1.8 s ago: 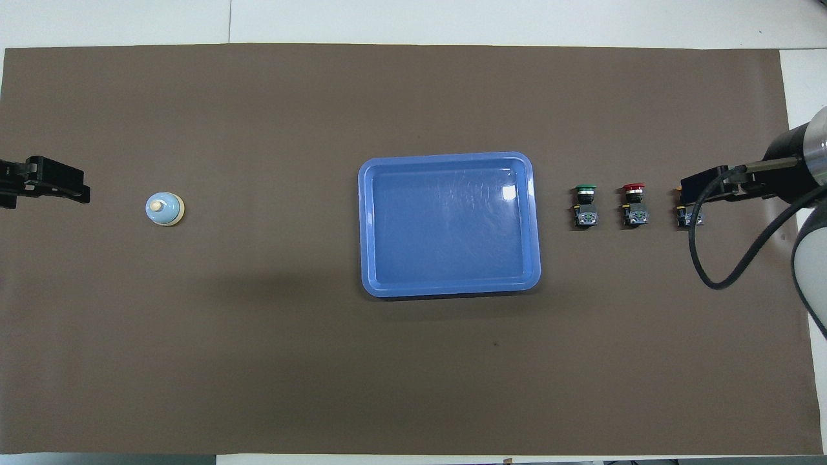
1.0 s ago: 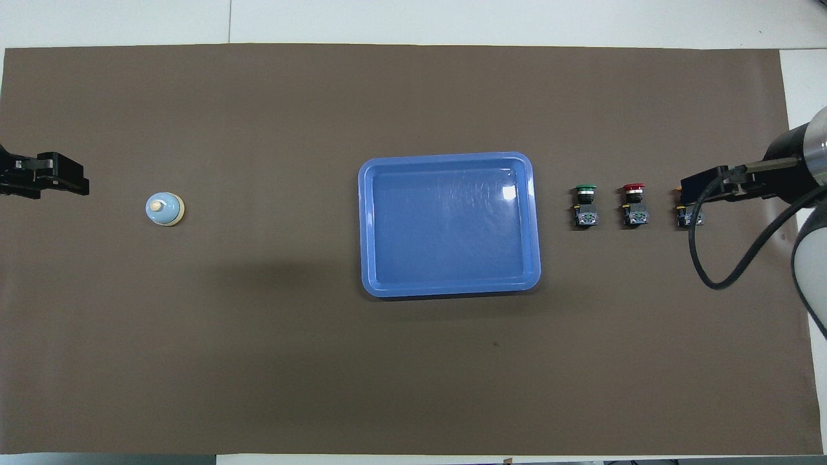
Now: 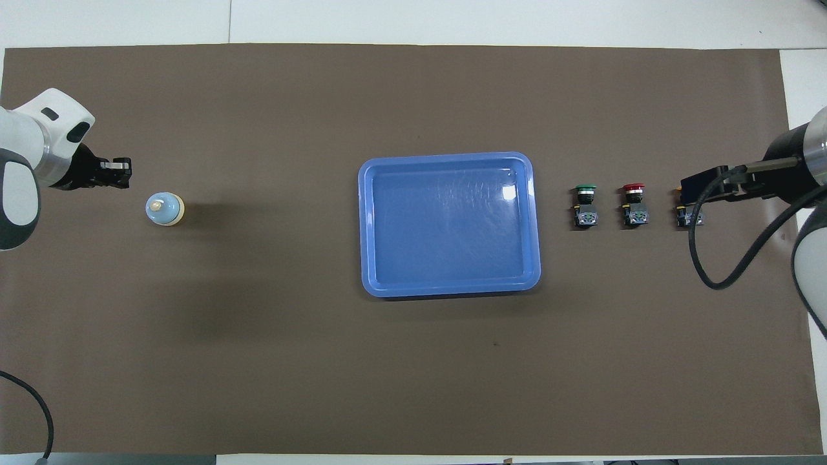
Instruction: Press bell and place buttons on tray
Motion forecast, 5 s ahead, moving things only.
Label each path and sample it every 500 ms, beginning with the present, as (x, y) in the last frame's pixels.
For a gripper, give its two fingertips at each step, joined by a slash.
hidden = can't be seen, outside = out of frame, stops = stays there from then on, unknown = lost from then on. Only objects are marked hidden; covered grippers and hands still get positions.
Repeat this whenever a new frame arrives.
robot's left gripper: (119, 179)/(119, 179) (139, 187)/(138, 187) (148, 194)/(148, 194) (137, 188)/(104, 191) (97, 202)/(32, 208) (88, 205)/(19, 210) (89, 207)/(20, 212) (83, 208)/(12, 212) stops
robot's right gripper: (764, 189)/(689, 196) (764, 189)/(689, 196) (764, 189)/(689, 196) (764, 189)/(689, 196) (764, 189)/(689, 196) (764, 189)/(689, 196) (766, 189)/(691, 196) (802, 206)/(729, 208) (806, 210)/(735, 208) (801, 189)/(739, 183) (750, 201)/(699, 195)

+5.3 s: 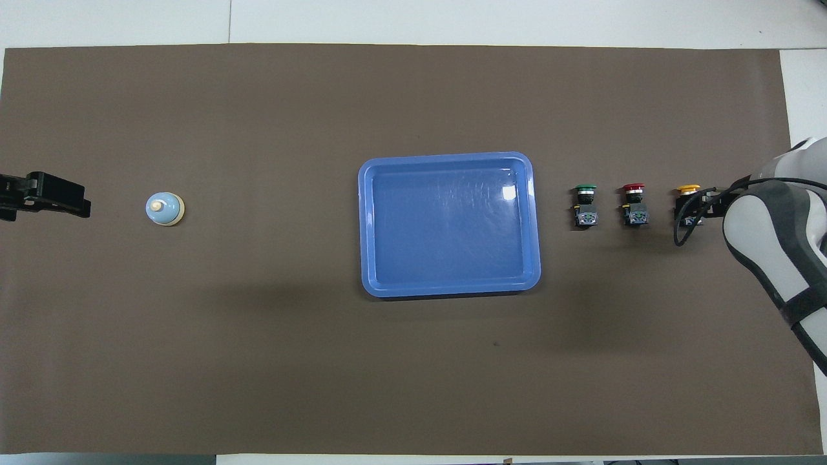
yellow push button: (689, 207) (689, 207) (689, 207) (686, 205) (653, 180) (486, 199) hidden (503, 230) stops
robot's right gripper: (729, 217)/(681, 212) (716, 209)/(671, 211) (712, 208)/(671, 211) (699, 207)/(680, 209) (656, 183)/(635, 182) (499, 213)/(479, 209) (507, 219)/(487, 221) (515, 231)/(496, 233) (579, 205)/(530, 207) (676, 197)/(629, 200) (666, 207)/(621, 209)

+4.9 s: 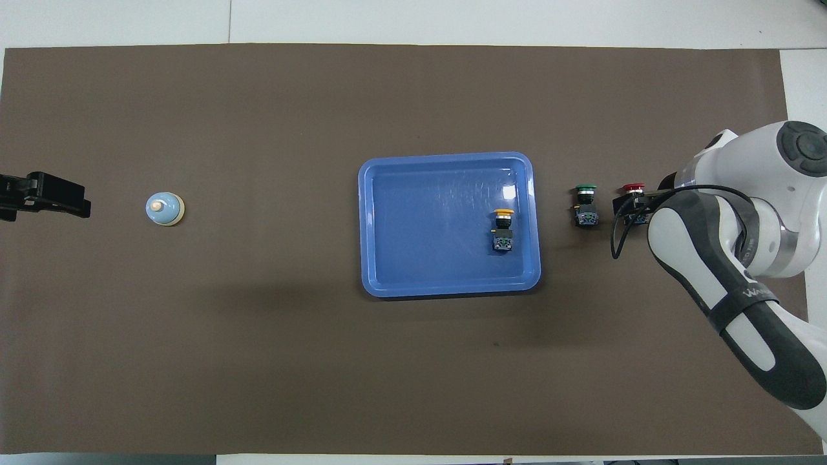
red push button: (634, 205) (634, 205) (634, 203) (598, 176) hidden hidden hidden (463, 203) stops
robot's right gripper: (666, 206)/(620, 209) (659, 209)/(619, 211) (644, 208)/(626, 209) (604, 183)/(583, 185) (495, 203)/(474, 205) (473, 204)/(453, 205) (485, 205)/(446, 206) (583, 169)/(534, 170) (620, 196)/(575, 196) (619, 207)/(575, 205) (610, 209)/(574, 208)

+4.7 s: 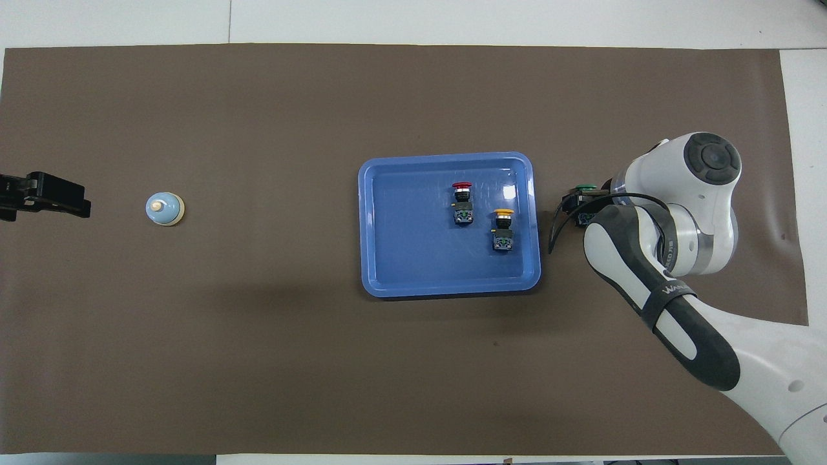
green push button: (585, 207) (589, 206) (591, 205) hidden hidden hidden hidden hidden hidden (430, 231) (430, 231)
robot's right gripper: (616, 208)/(572, 207) (604, 208)/(580, 207) (600, 203)/(581, 203) (550, 186)/(529, 186) (459, 213)/(439, 210) (436, 223)/(416, 221) (444, 232)/(418, 229) (467, 215)/(420, 207) (550, 185)/(493, 178) (695, 189)/(627, 190) (753, 201)/(682, 202)

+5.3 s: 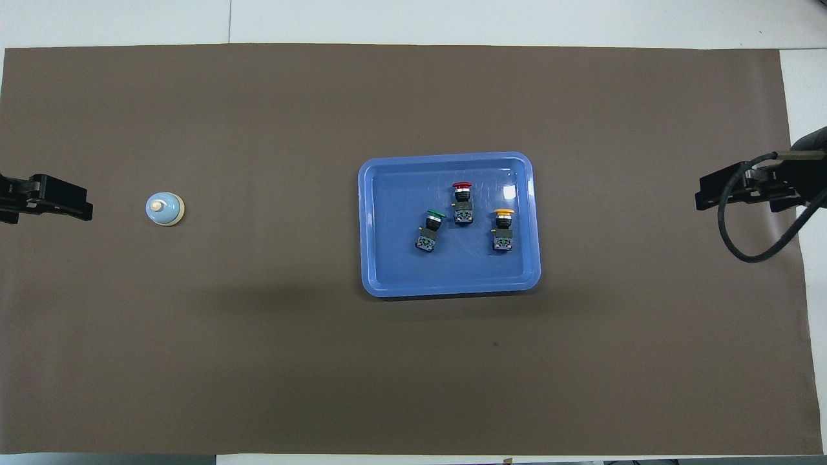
robot's left gripper: (86, 211)/(15, 215) (83, 207)/(35, 209) (99, 198)/(98, 198) (138, 192)/(138, 192) (150, 197)/(150, 197) (143, 194)/(140, 195) (112, 200)/(64, 205) (92, 220)/(27, 227) (84, 217)/(15, 222) (84, 223)/(15, 228) (103, 218)/(33, 226)

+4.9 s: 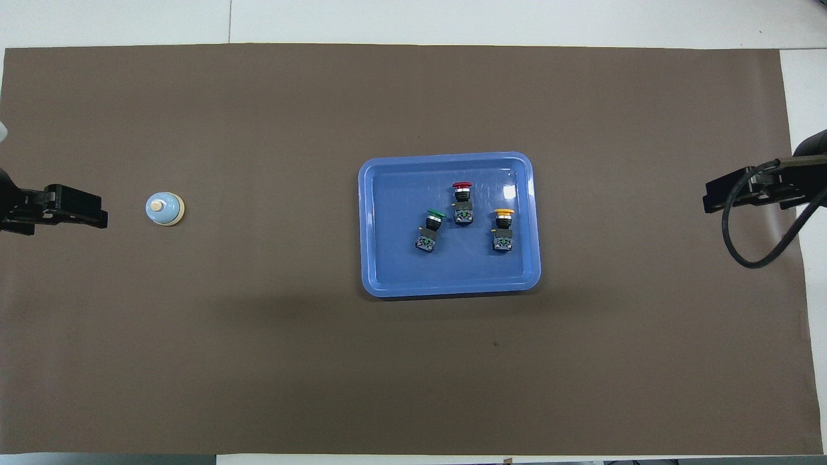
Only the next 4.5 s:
robot's right gripper: (783, 199)/(711, 203) (783, 199)/(711, 203) (783, 199)/(711, 203) (783, 199)/(711, 203) (783, 199)/(711, 203) (783, 199)/(711, 203) (783, 199)/(711, 203) (783, 199)/(711, 203) (785, 199)/(713, 203) outside/(759, 203)

